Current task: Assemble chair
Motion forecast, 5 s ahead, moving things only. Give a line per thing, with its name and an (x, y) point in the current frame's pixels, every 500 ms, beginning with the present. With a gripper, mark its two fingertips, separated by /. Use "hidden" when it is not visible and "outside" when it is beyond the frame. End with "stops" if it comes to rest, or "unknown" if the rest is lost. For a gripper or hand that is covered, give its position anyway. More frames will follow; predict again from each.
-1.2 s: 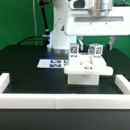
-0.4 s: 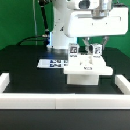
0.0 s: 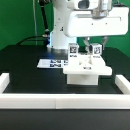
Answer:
white chair assembly: (85, 67) (85, 67) (85, 67) (85, 67) (85, 67) (86, 67) (86, 67) (86, 67) (86, 67) (84, 67) (82, 67)
gripper: (91, 50)/(99, 50) (90, 50)/(99, 50) (91, 50)/(100, 51) (92, 49)/(100, 51) (94, 49)/(100, 51) (90, 49)/(104, 52) (86, 49)/(107, 51) (86, 50)/(106, 50) (86, 51)/(105, 50) (91, 51)/(100, 50) (91, 50)/(100, 50)

